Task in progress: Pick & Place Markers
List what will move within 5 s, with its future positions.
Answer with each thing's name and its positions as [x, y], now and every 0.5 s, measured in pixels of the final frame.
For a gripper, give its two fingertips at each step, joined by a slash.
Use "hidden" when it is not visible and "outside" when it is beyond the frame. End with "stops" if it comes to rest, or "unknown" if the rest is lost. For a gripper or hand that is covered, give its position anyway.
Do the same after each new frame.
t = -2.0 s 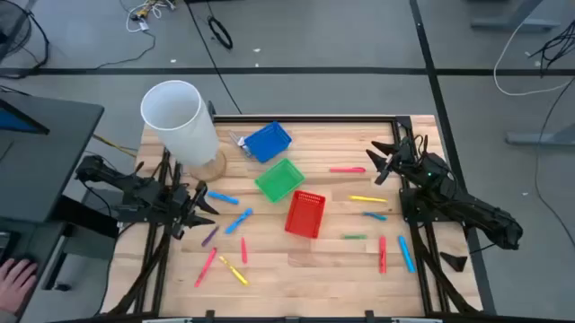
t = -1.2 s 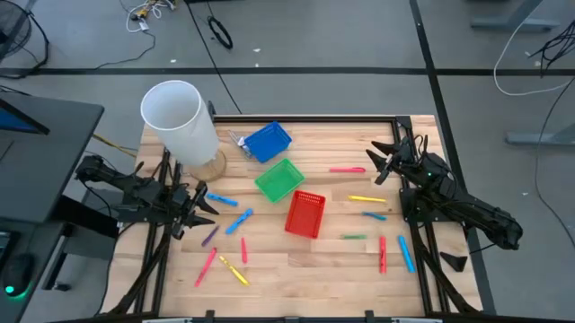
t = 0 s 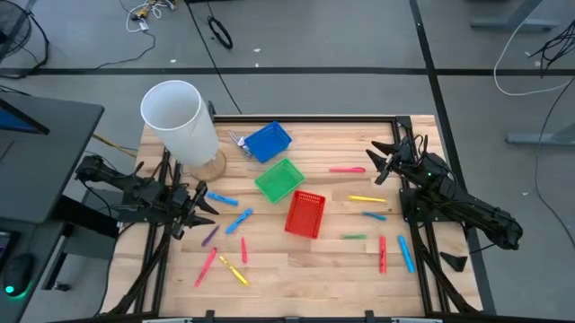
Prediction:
robot's left gripper: [219, 215]/[215, 223] [219, 214]/[215, 222] [215, 191]/[212, 203] [214, 210]/[207, 221] [210, 232]/[201, 241] [207, 258]/[205, 264] [196, 282]/[202, 285] [185, 298]/[195, 300] [170, 274]/[181, 279] [169, 269]/[180, 274] [177, 272]/[188, 277]

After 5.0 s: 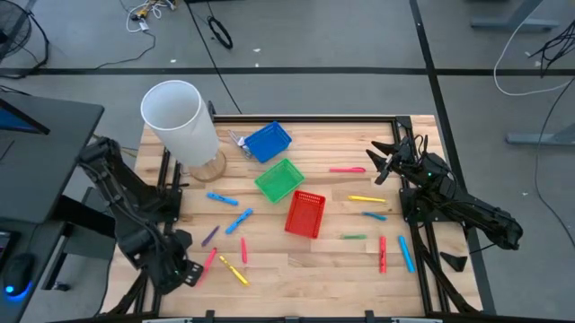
long pink marker: [206, 266] [206, 266] [206, 266] [206, 266] [206, 266] [208, 266] [208, 266] [207, 266] [207, 269] [213, 269] [218, 268]
robot's left gripper: [177, 272]/[188, 277] [187, 269]/[199, 274] [192, 272]/[203, 277] [199, 271]/[210, 276] [200, 268]/[210, 272] [201, 268]/[210, 272] [205, 271]/[208, 272] [205, 271]/[207, 272] [204, 277]/[206, 278] [200, 280]/[202, 281] [206, 284]/[208, 284]

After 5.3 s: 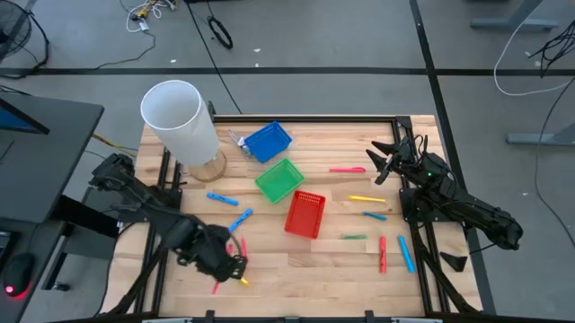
long pink marker: [222, 268] [252, 250] [279, 225] [294, 207] [299, 201] [299, 203] [300, 206] [300, 206] [301, 208] [302, 216] [303, 217]
robot's left gripper: [222, 273]/[225, 274] [253, 254]/[255, 254] [279, 229]/[281, 229] [297, 208]/[299, 208] [297, 206]/[299, 207] [297, 209]/[299, 209] [297, 211]/[299, 211] [298, 209]/[300, 210] [299, 210]/[302, 210] stops

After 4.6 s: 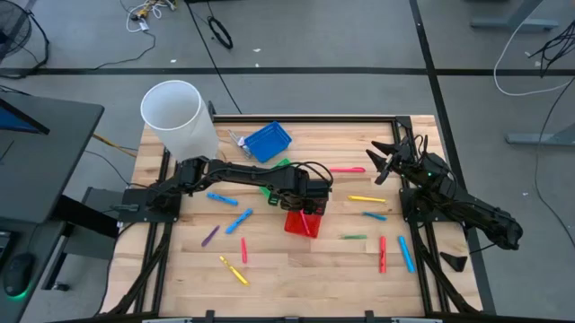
robot's left gripper: [296, 209]/[306, 211] [297, 209]/[307, 211] [299, 212]/[308, 215] [298, 210]/[307, 214] [285, 217]/[289, 226] [268, 215]/[264, 224] [271, 218]/[266, 227] [264, 225]/[257, 235] [238, 239]/[229, 247] [230, 243]/[220, 251] [230, 245]/[221, 253]

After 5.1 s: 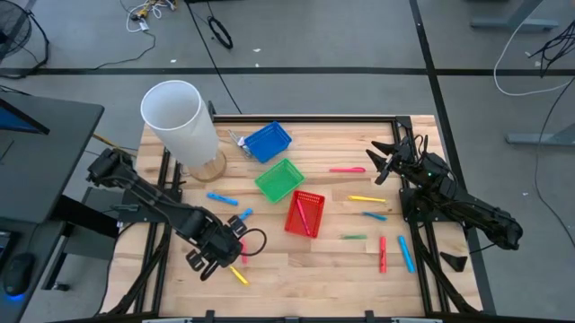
yellow marker: [234, 271] [234, 271] [234, 271] hidden hidden [234, 269] [235, 258] [226, 246] [226, 246] [226, 253] [228, 254]
robot's left gripper: [231, 247]/[222, 255] [234, 257]/[225, 265] [236, 268]/[228, 275] [238, 269]/[230, 276] [236, 271]/[234, 273] [236, 271]/[234, 272] [238, 258]/[237, 260] [228, 247]/[228, 249] [226, 249]/[227, 250] [226, 253]/[227, 254] [227, 255]/[228, 256]

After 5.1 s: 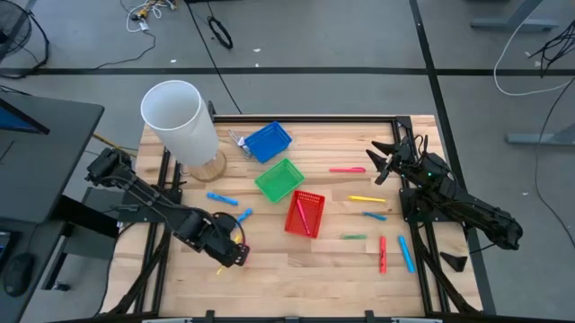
yellow marker: [229, 254] [254, 239] [277, 225] [292, 212] [295, 209] [299, 211] [303, 213] [306, 216] stops
robot's left gripper: [229, 254]/[231, 255] [253, 243]/[255, 243] [279, 226]/[280, 226] [291, 213]/[293, 213] [295, 210]/[297, 210] [302, 214]/[304, 214] [302, 215]/[305, 215] [298, 214]/[309, 214] [298, 214]/[310, 214] [299, 214]/[311, 214] [301, 214]/[312, 220]

